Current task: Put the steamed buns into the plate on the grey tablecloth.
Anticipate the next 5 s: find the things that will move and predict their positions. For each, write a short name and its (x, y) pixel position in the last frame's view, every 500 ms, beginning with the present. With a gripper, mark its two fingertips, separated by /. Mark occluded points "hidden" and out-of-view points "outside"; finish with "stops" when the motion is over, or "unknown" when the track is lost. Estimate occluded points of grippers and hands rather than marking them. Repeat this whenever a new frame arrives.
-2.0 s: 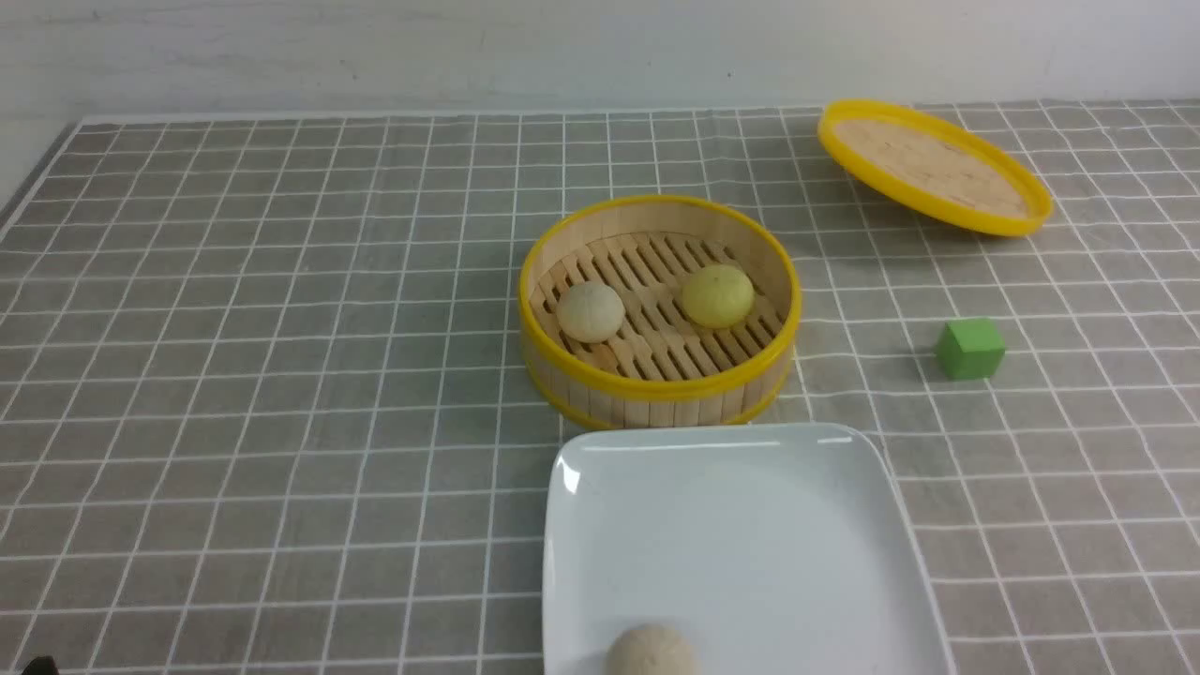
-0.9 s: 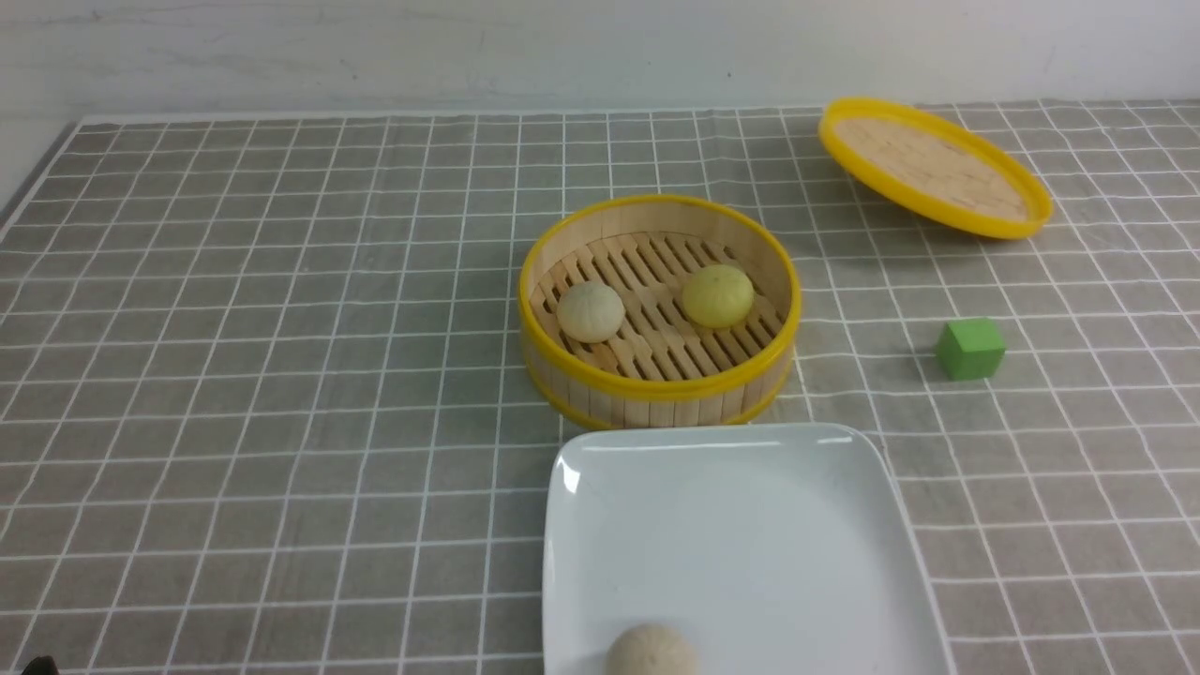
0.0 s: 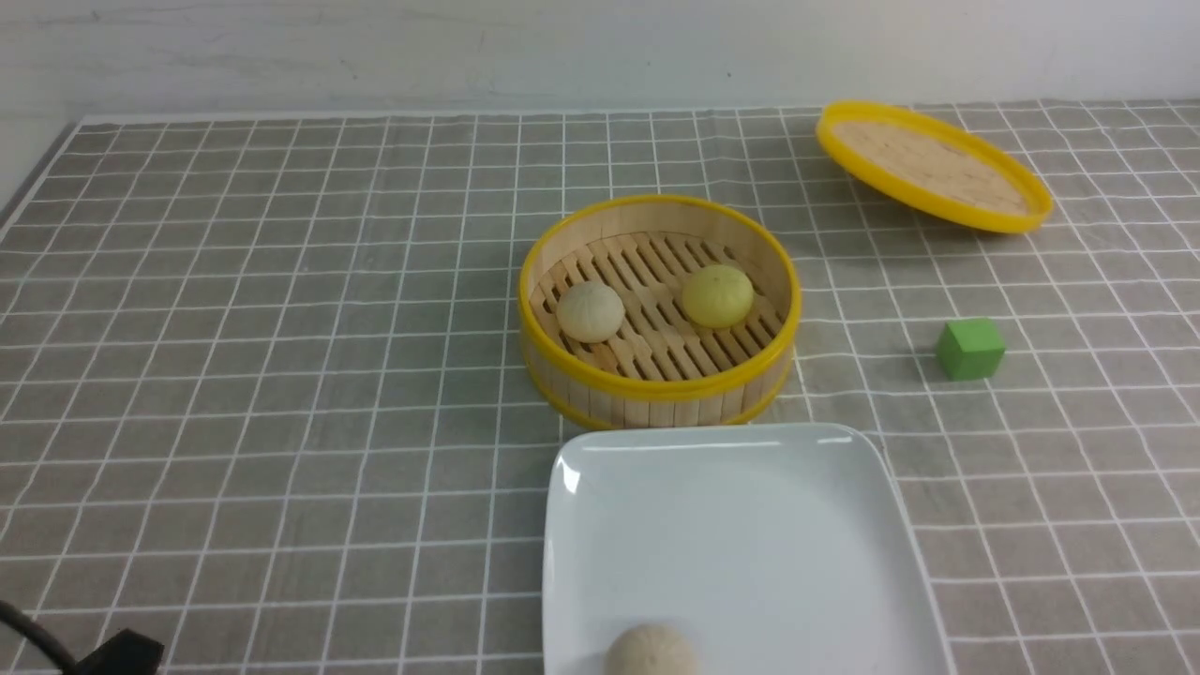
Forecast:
yellow steamed bun: (716, 296) (716, 296) (716, 296) (716, 296) (716, 296) (718, 269) (726, 133) (766, 282) (806, 430) (838, 549) (838, 549)
robot's left gripper: outside/(134, 654) (131, 659)/(134, 630) (110, 547)/(110, 547) (221, 636)/(221, 636) (221, 644)/(226, 641) (219, 643)/(228, 639) (217, 636)/(228, 630) (211, 613)/(225, 606) (202, 544)/(218, 536) (251, 293)/(281, 272) (499, 292)/(556, 277)
robot's right gripper: outside outside outside (865, 410)/(878, 410) (710, 218)/(741, 214) (687, 261)/(706, 258) (721, 77)/(724, 77) (813, 410)/(818, 409) (769, 493)/(820, 488) (877, 381)/(914, 362) (1050, 458)/(1050, 458)

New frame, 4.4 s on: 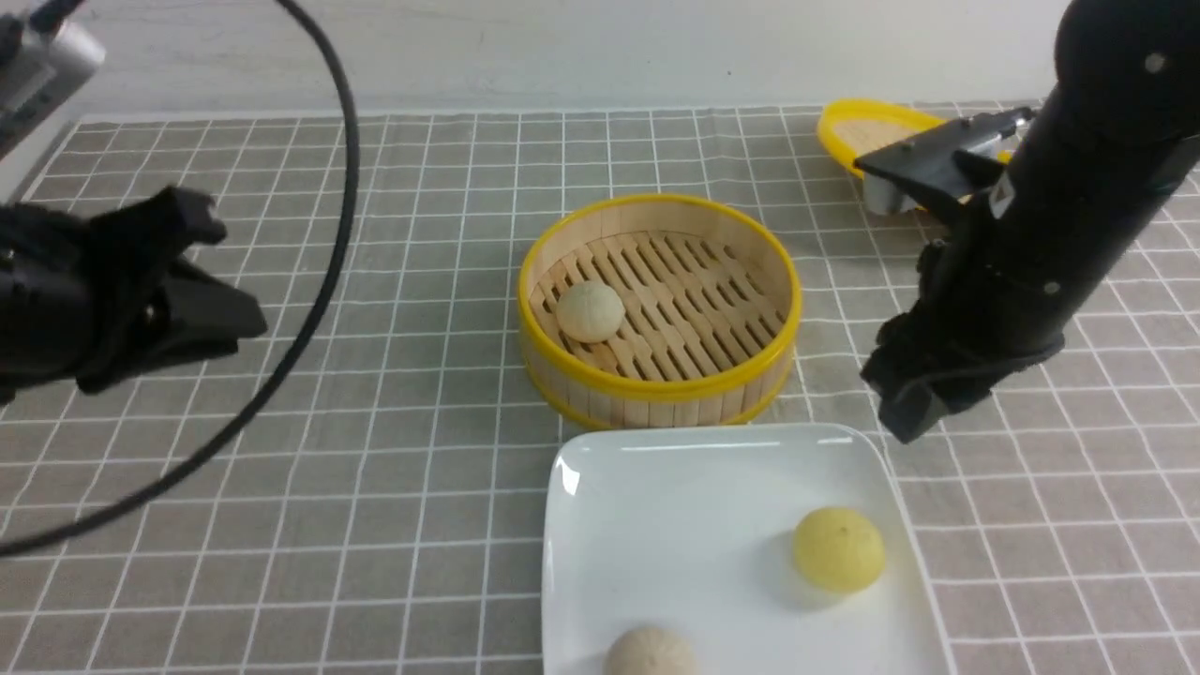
white steamed bun: (591, 311) (591, 311) (591, 311) (591, 275) (591, 185) (640, 388) (671, 558) (662, 564) stops
robot's left gripper: (236, 337)/(259, 322) (457, 285)/(512, 265) (552, 265)/(606, 267) (573, 300)/(611, 303) (593, 163)/(597, 164) (637, 498)/(650, 502) (655, 502)/(722, 528) (651, 330)/(714, 357) (682, 345)/(682, 345) (674, 339)/(674, 339) (644, 247)/(644, 247)
robot's right gripper: (845, 391)/(891, 371) (1019, 424)/(1019, 424) (1138, 549)/(1138, 549) (1112, 504)/(1113, 504) (1108, 505)/(1110, 504) (1107, 512)/(1111, 509) outside outside outside outside outside

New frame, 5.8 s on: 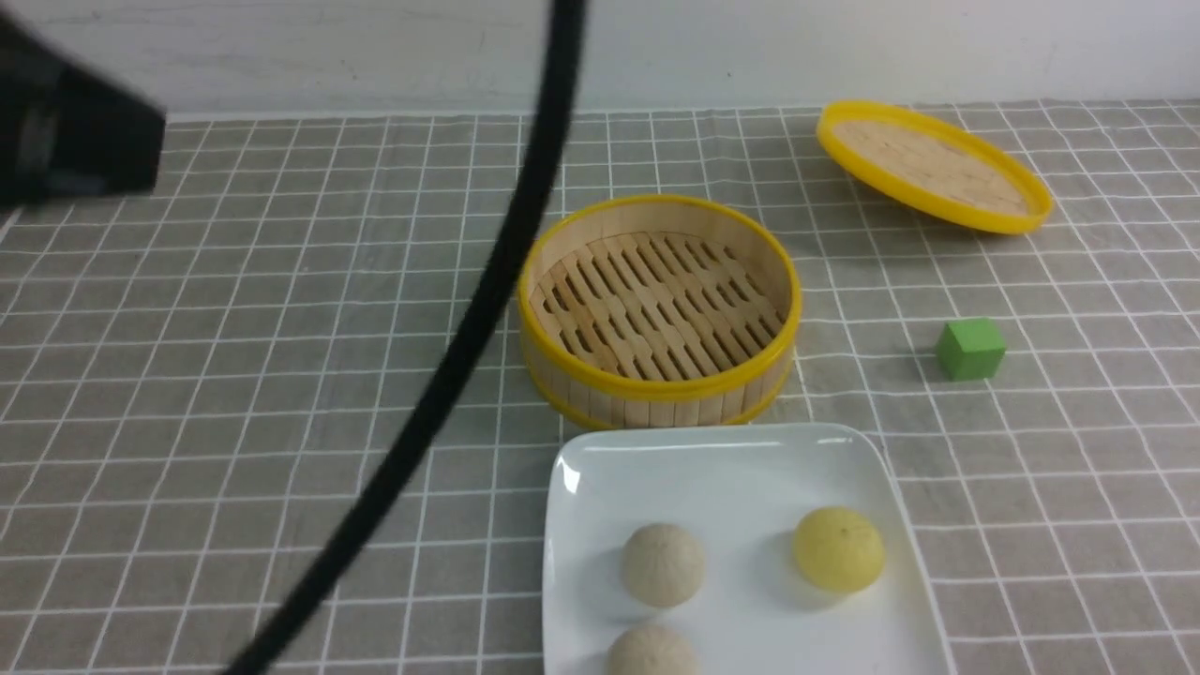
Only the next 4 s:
robot's left gripper: (127, 144)/(131, 145) (308, 491)/(311, 493) (363, 555)/(368, 558) (320, 595)/(327, 598) (44, 656)/(55, 654) outside stops

